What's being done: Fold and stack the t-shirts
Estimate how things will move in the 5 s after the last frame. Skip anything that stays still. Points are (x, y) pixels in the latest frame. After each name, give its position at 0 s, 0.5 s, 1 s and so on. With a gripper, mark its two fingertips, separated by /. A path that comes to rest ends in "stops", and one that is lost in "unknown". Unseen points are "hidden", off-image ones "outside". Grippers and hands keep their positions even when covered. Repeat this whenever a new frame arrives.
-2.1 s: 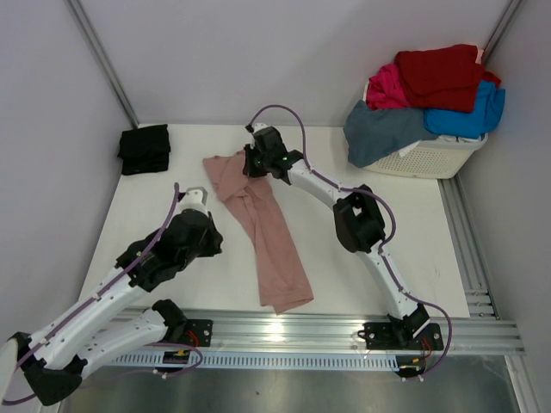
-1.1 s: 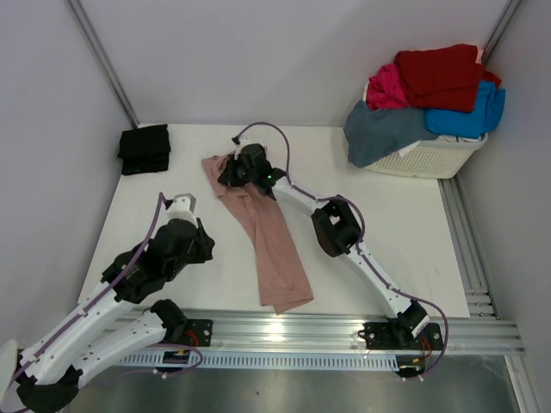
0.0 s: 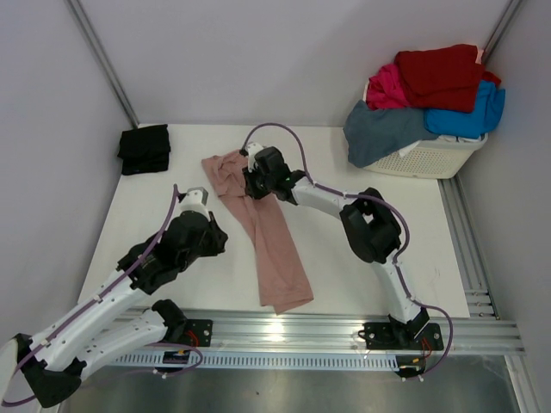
pink t-shirt: (262, 227) (263, 227) (280, 238) (292, 245) (293, 245) (293, 245) (293, 245) (292, 245) (291, 239) (289, 227) (287, 215)
robot's left gripper: (223, 235)/(225, 235) (223, 235)/(225, 234) (230, 235)/(232, 235) (237, 228)/(247, 228) (253, 227)/(269, 227) (280, 267)/(295, 270) (274, 302)/(289, 306) (272, 315)/(286, 319) (285, 306)/(300, 311) (286, 296)/(301, 303) (289, 288)/(302, 295)
robot's right gripper: (247, 192)/(248, 191) (266, 202)/(266, 202) (292, 220)/(292, 220) (304, 220)/(307, 219) (304, 202)/(319, 199) (315, 254)/(332, 253) (318, 283)/(333, 284) (312, 308)/(322, 309) (302, 302)/(302, 302) (298, 260)/(298, 260) (303, 249)/(303, 249)

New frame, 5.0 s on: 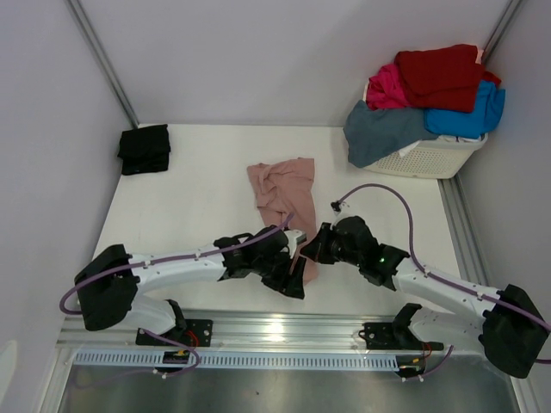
pink t-shirt: (287, 215) (286, 211) (285, 203) (284, 198) (288, 183) (290, 172) (290, 166) (289, 160) (288, 158) stops
robot's left gripper: (288, 288)/(303, 296) (283, 270)/(284, 270) (258, 245)/(283, 254) (239, 242)/(268, 250) (237, 242)/(266, 250) (237, 245)/(266, 253) (237, 247)/(265, 254) (237, 247)/(265, 254) (240, 247)/(268, 255) (234, 252)/(262, 259) (230, 255)/(258, 261)
robot's right gripper: (303, 250)/(303, 250) (302, 238)/(302, 238) (291, 206)/(291, 206) (286, 187)/(286, 187) (290, 151)/(298, 156) (297, 123)/(307, 140) (288, 90)/(293, 111) (275, 137)/(297, 146) (309, 201)/(334, 206) (307, 184)/(327, 196) (291, 177)/(299, 185)

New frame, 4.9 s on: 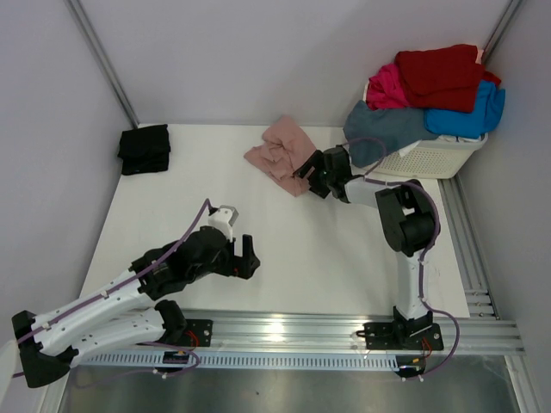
pink t-shirt: (287, 158) (276, 169) (313, 203) (314, 217) (297, 221) (283, 228) (276, 230) (276, 230) (276, 230) (278, 226) (279, 223)
robot's left gripper: (230, 254)/(258, 261) (226, 252)/(254, 258) (220, 232)/(251, 236) (220, 233)/(250, 237) (220, 238)/(250, 241) (218, 243)/(247, 245) (218, 246)/(248, 248) (227, 245)/(256, 248) (257, 233)/(269, 235) (274, 228)/(274, 228) (280, 223)/(280, 223)
robot's right gripper: (294, 174)/(308, 187) (288, 196)/(288, 196) (340, 222)/(340, 222) (330, 198)/(330, 198) (295, 219)/(295, 219) (276, 232)/(276, 231) (250, 242)/(265, 234) (261, 200)/(285, 185) (308, 230)/(309, 230) (300, 230)/(300, 230) (280, 240)/(280, 240)

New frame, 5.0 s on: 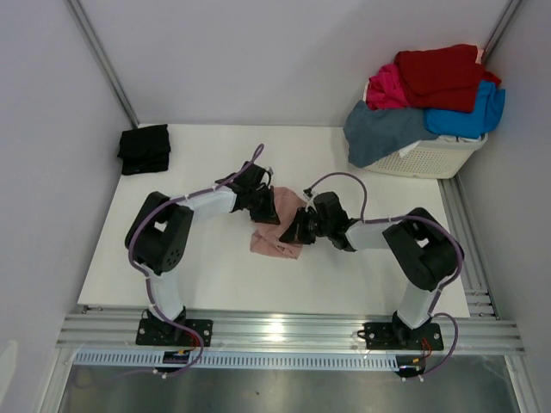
pink t-shirt: (279, 223) (276, 224) (274, 230) stops
robot's left gripper: (279, 223)/(279, 223) (274, 206)/(274, 206) (269, 201)/(269, 201) (261, 188)/(261, 188) (261, 199)/(261, 199) (278, 235)/(278, 235) (277, 238)/(277, 238) (273, 241)/(273, 241) (269, 238)/(269, 238) (241, 236)/(259, 234) (228, 248)/(253, 243)
robot's right gripper: (280, 239)/(280, 239) (276, 247)/(276, 247) (276, 254)/(276, 254) (280, 244)/(287, 244) (308, 223)/(308, 223) (287, 205)/(287, 205) (280, 207)/(280, 207) (281, 212)/(281, 212) (286, 205)/(295, 206) (298, 211)/(312, 210) (304, 219)/(323, 216)

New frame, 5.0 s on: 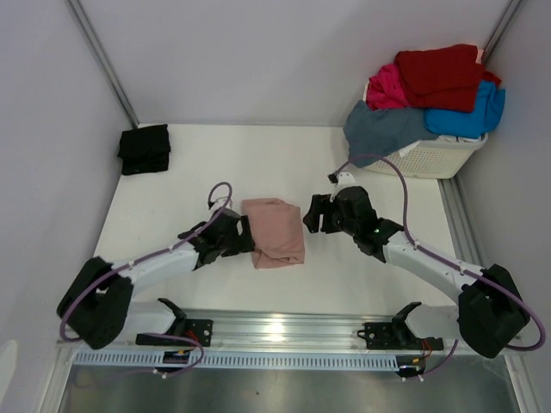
pink t-shirt: (275, 232) (279, 229) (282, 226) (282, 225) (282, 225) (284, 226) (289, 231) (304, 244) (312, 250) stops
robot's left gripper: (227, 248)/(252, 243) (237, 240)/(263, 236) (242, 231)/(266, 228) (244, 228)/(255, 225) (248, 215)/(268, 208) (257, 212)/(277, 205) (271, 232)/(293, 229) (281, 249)/(303, 249) (292, 255)/(313, 255) (301, 263)/(310, 263) (306, 268)/(308, 268)
robot's right gripper: (304, 219)/(323, 216) (306, 223)/(327, 219) (307, 224)/(328, 221) (308, 224)/(328, 221) (309, 227)/(330, 224) (311, 228)/(332, 224) (311, 229)/(334, 226) (318, 238)/(342, 238) (314, 242)/(338, 243) stops

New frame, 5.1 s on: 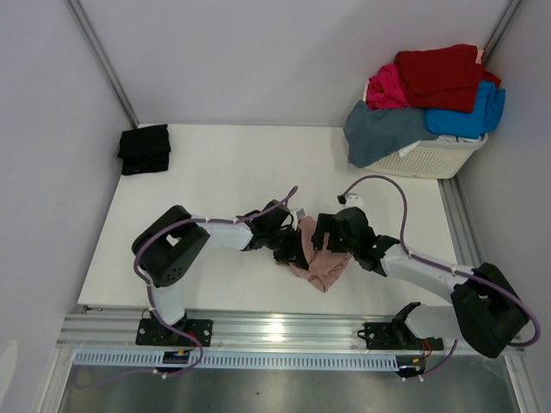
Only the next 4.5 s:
pink t-shirt: (315, 254) (283, 224) (236, 179) (203, 169) (223, 184) (270, 211) (293, 246) (288, 253) (292, 252) (307, 248)
robot's left gripper: (305, 268)/(306, 268) (272, 238)/(274, 237) (233, 183)/(235, 183) (203, 175)/(205, 174) (217, 198)/(219, 197) (269, 224)/(271, 224) (277, 273)/(281, 273) (247, 249)/(271, 249) (237, 270)/(261, 261) (272, 257)/(294, 247)
robot's right gripper: (313, 238)/(337, 239) (322, 219)/(349, 220) (329, 223)/(356, 223) (331, 225)/(359, 226) (329, 226)/(356, 227) (328, 226)/(355, 226) (325, 225)/(352, 225) (319, 226)/(345, 225) (316, 226)/(343, 225) (313, 229)/(339, 228)

